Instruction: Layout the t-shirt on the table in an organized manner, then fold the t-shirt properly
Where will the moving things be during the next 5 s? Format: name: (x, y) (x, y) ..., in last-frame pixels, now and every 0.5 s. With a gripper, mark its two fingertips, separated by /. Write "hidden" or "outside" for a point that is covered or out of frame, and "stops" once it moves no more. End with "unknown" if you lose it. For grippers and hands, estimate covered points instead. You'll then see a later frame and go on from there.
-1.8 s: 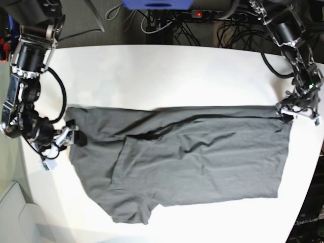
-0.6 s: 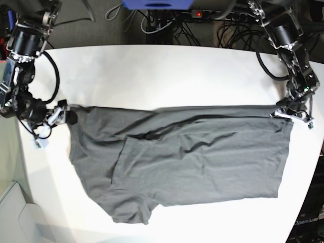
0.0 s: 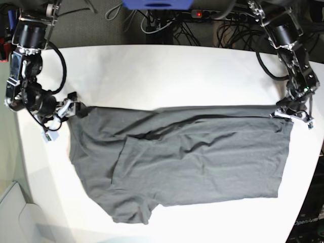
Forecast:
dark grey t-shirt: (177, 157) (175, 158) (174, 158) (173, 156) (172, 145) (170, 130) (169, 120) (169, 118) (162, 115) (158, 113) (158, 113)
robot's left gripper: (286, 119)/(285, 120) (286, 120)/(286, 120) (292, 120)/(291, 120) (303, 121)/(302, 121) (304, 110)/(303, 110) (300, 93)/(299, 93) (293, 83)/(292, 83) (295, 83)/(290, 83) (300, 79)/(285, 80) (302, 80)/(286, 81) (308, 96)/(292, 97)
robot's right gripper: (86, 115)/(70, 119) (87, 112)/(76, 114) (73, 114)/(71, 115) (61, 131)/(59, 132) (58, 110)/(56, 111) (61, 90)/(59, 91) (67, 69)/(65, 71) (67, 66)/(65, 67) (52, 61)/(43, 64) (56, 61)/(44, 65) (51, 67)/(36, 72)

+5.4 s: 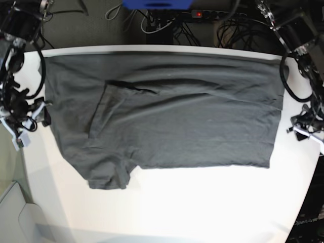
robot's left gripper: (313, 131)/(297, 136) (294, 166)/(279, 170) (294, 160)/(279, 165) (291, 155)/(277, 160) (291, 154)/(277, 159) (290, 152)/(276, 157) (281, 152)/(267, 156) (279, 153)/(265, 156) (266, 155)/(259, 155) (264, 153)/(262, 153) (270, 146)/(268, 146)
robot's right gripper: (50, 120)/(37, 124) (70, 159)/(57, 161) (76, 161)/(64, 162) (76, 163)/(64, 163) (72, 158)/(60, 158) (71, 153)/(59, 153) (66, 152)/(65, 152) (66, 150)/(65, 150) (66, 150)/(65, 150) (69, 151)/(69, 151) (68, 155)/(67, 155)

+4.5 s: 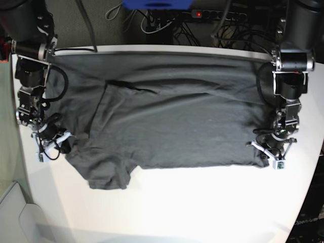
dark grey t-shirt: (158, 113) (158, 113) (158, 112) (158, 106) (157, 100) (156, 97) stops
robot's left gripper: (264, 153)/(262, 153) (271, 146)/(269, 146) (270, 151)/(268, 151) (273, 153)/(272, 153) (280, 146)/(279, 147) (294, 134)/(292, 135) (286, 126)/(284, 126) (288, 120)/(277, 122) (290, 130)/(269, 137) (273, 139)/(255, 144) (266, 137)/(260, 139)
robot's right gripper: (69, 151)/(69, 151) (68, 156)/(67, 155) (62, 159)/(62, 159) (58, 147)/(58, 147) (45, 139)/(44, 139) (48, 124)/(47, 124) (51, 116)/(51, 116) (52, 113)/(51, 114) (52, 115)/(51, 115) stops

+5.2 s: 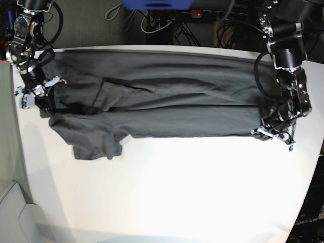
dark grey t-shirt: (156, 97) (156, 97) (155, 92) (155, 92) (155, 91) (154, 91) (153, 89) (152, 88) stops
robot's left gripper: (263, 137)/(261, 137) (267, 145)/(266, 146) (278, 117)/(276, 117) (278, 108)/(276, 108) (271, 103)/(269, 103) (271, 105)/(269, 105) (270, 108)/(269, 108) (267, 110)/(265, 110) stops
robot's right gripper: (55, 115)/(54, 115) (55, 116)/(54, 116) (52, 116)/(51, 116) (53, 114)/(52, 115) (53, 115)/(52, 115) (54, 105)/(53, 105) (49, 99)/(48, 99) (50, 97)/(44, 98) (37, 106)/(23, 108) (73, 151)/(59, 155) (84, 144)/(71, 146)

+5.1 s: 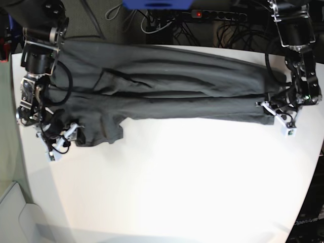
dark grey t-shirt: (151, 87) (151, 87) (150, 88) (155, 84) (157, 81) (157, 81) (157, 81) (158, 80) (159, 80) (162, 78) (164, 79)
robot's left gripper: (266, 109)/(265, 109) (266, 108)/(264, 108) (266, 106)/(264, 106) (266, 106)/(265, 106) (266, 106)/(264, 106) (267, 105)/(266, 105) (268, 105)/(266, 105) (270, 102)/(269, 102) (270, 100)/(269, 100) (280, 95)/(259, 93) (280, 92)/(259, 90)
robot's right gripper: (85, 143)/(72, 145) (87, 144)/(86, 144) (76, 152)/(75, 152) (64, 116)/(63, 116) (61, 92)/(60, 92) (50, 79)/(49, 79) (59, 62)/(58, 63) (61, 57)/(60, 58) (68, 45)/(54, 51) (70, 64)/(54, 71) (89, 67)/(75, 73)

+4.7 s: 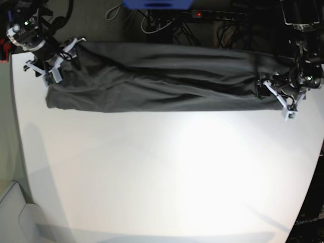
dark grey t-shirt: (163, 78) (164, 79) (165, 80) (166, 80) (166, 81) (165, 81) (164, 82) (158, 84) (146, 88) (141, 88) (138, 88)
robot's left gripper: (280, 93)/(259, 90) (280, 93)/(259, 90) (292, 101)/(269, 100) (302, 89)/(276, 88) (292, 82)/(267, 80) (289, 84)/(267, 85) (275, 86)/(273, 86) (268, 116)/(265, 116) (225, 103)/(222, 103) (186, 109)/(183, 109) (168, 106)/(166, 106)
robot's right gripper: (80, 69)/(64, 76) (90, 70)/(75, 75) (91, 75)/(77, 80) (91, 75)/(77, 80) (91, 75)/(77, 80) (91, 75)/(77, 80) (91, 75)/(77, 80) (91, 79)/(77, 84) stops

